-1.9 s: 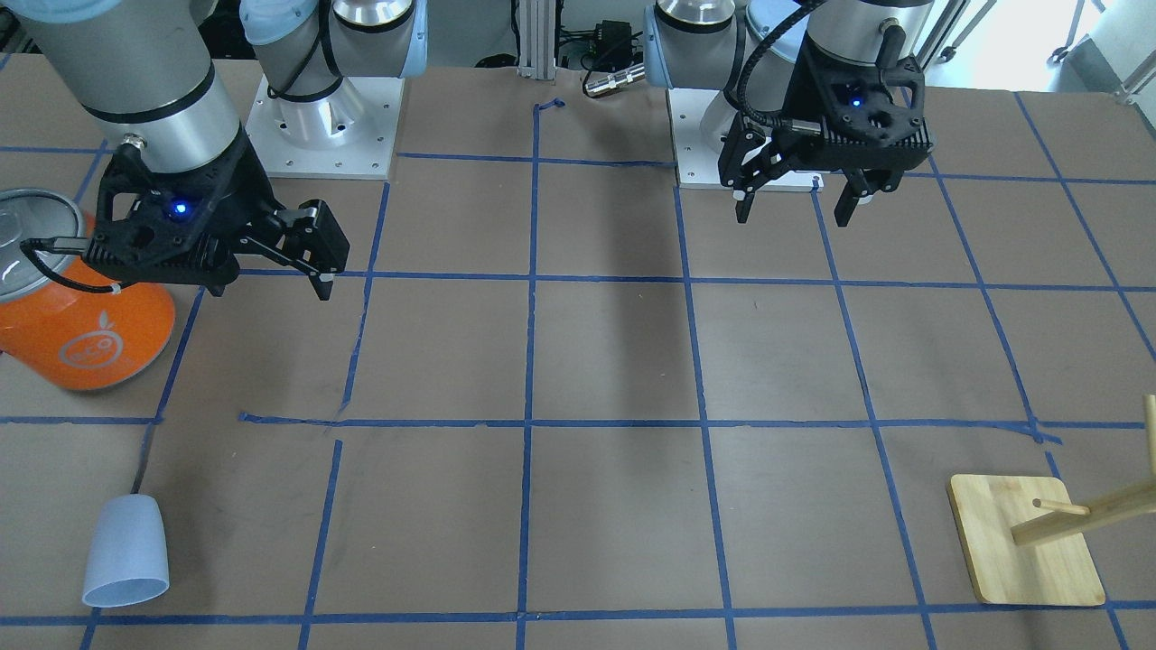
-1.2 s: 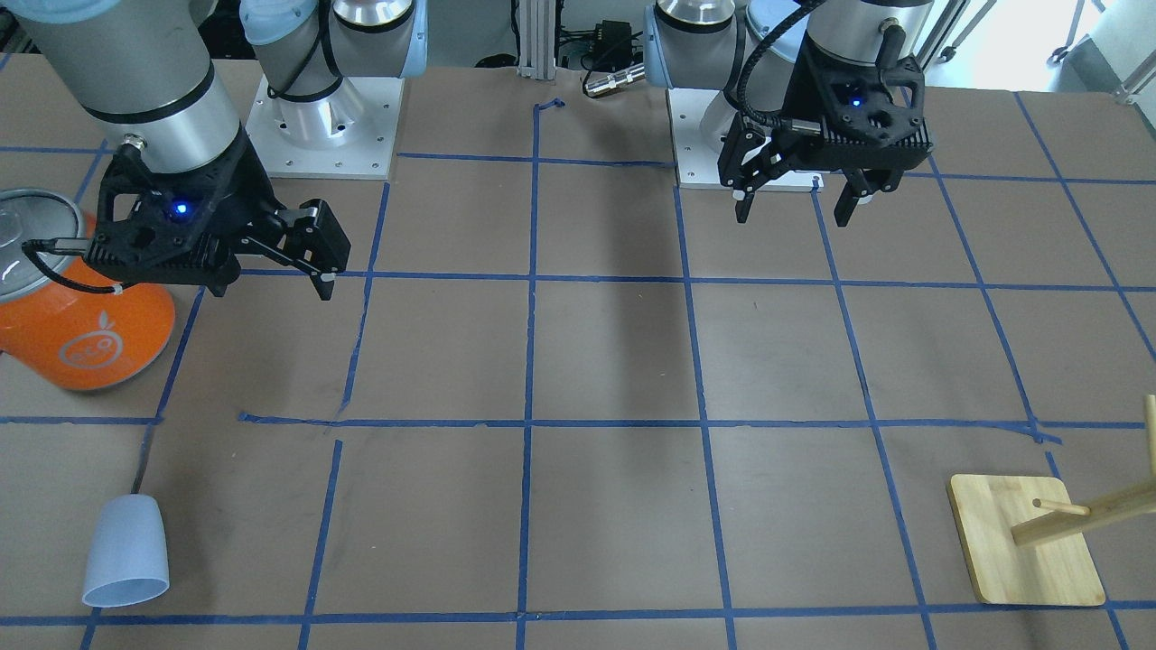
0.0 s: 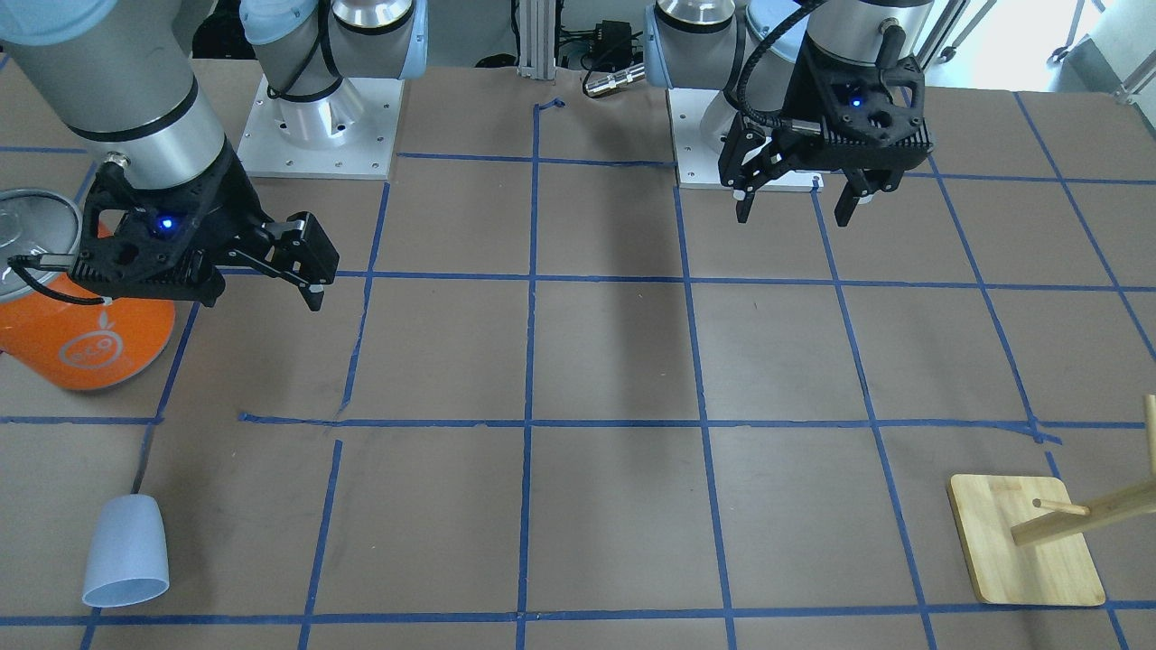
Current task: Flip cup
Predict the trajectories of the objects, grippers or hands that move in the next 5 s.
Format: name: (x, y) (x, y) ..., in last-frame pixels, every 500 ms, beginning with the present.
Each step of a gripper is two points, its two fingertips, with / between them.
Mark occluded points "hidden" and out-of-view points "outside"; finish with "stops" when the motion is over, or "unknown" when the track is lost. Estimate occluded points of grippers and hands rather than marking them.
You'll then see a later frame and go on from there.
light blue cup: (126, 551) (126, 551) (126, 551) (126, 551) (126, 551) (126, 552) (125, 555) (191, 560) (295, 567) (408, 538) (526, 496)
robot's right gripper: (321, 305)/(226, 302) (312, 344)/(218, 341) (213, 421)/(116, 429) (177, 493)/(83, 522) (166, 526)/(80, 566) (170, 528)/(90, 565) (180, 530)/(106, 564) (172, 540)/(105, 567) (301, 536)/(237, 578) (485, 496)/(450, 550) (594, 458)/(589, 510)

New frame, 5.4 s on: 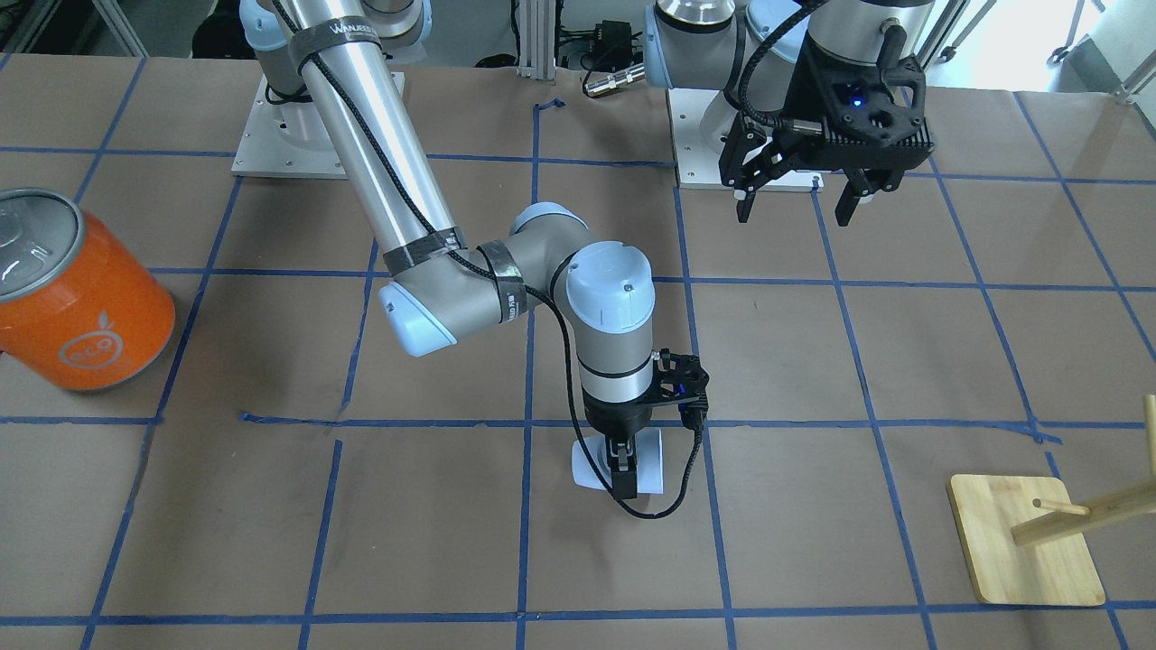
robot's left gripper: (835, 222)/(745, 218) (835, 222)/(745, 218) (835, 222)/(745, 218) (835, 222)/(745, 218) (835, 222)/(745, 218) (835, 221)/(745, 217) (832, 237)/(743, 232) (778, 339)/(699, 330) (765, 427)/(694, 422) (749, 459)/(687, 456) (688, 450)/(638, 446)
robot's right gripper: (622, 436)/(625, 484) (620, 433)/(624, 481) (620, 427)/(622, 484) (568, 424)/(554, 490) (379, 456)/(304, 509) (285, 400)/(192, 410) (270, 337)/(174, 336) (302, 311)/(208, 308) (314, 287)/(218, 286) stops

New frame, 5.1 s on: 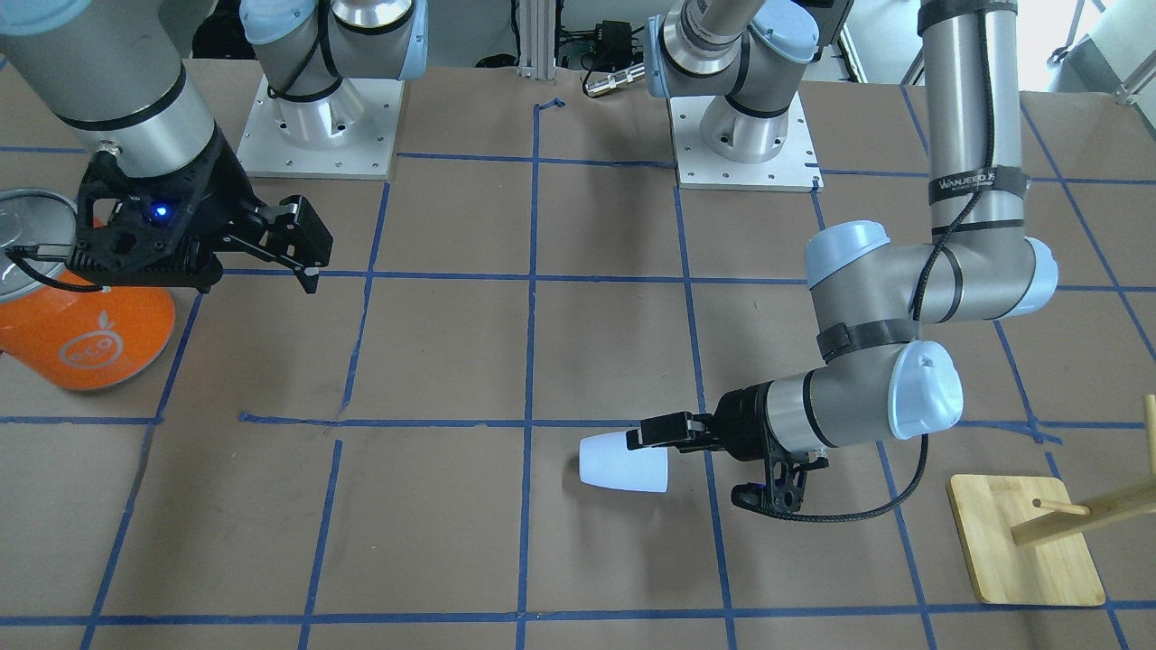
light blue cup: (623, 462) (626, 467) (629, 472) (687, 491) (798, 521) (842, 530) (836, 523) stops
robot's left gripper: (674, 445)/(626, 441) (626, 444)/(598, 441) (601, 447)/(599, 448) (703, 490)/(700, 491) (813, 504)/(809, 503) (820, 496)/(816, 495) (816, 488)/(811, 487) (847, 489)/(794, 478) (895, 380)/(807, 364) (913, 249)/(817, 241) (855, 238)/(764, 238)
robot's right gripper: (316, 288)/(221, 288) (316, 289)/(222, 288) (323, 286)/(232, 285) (311, 284)/(218, 281) (300, 284)/(206, 280) (302, 289)/(208, 285) (301, 287)/(208, 283) (302, 284)/(208, 280) (306, 278)/(212, 275) (313, 264)/(219, 263) (315, 268)/(222, 267)

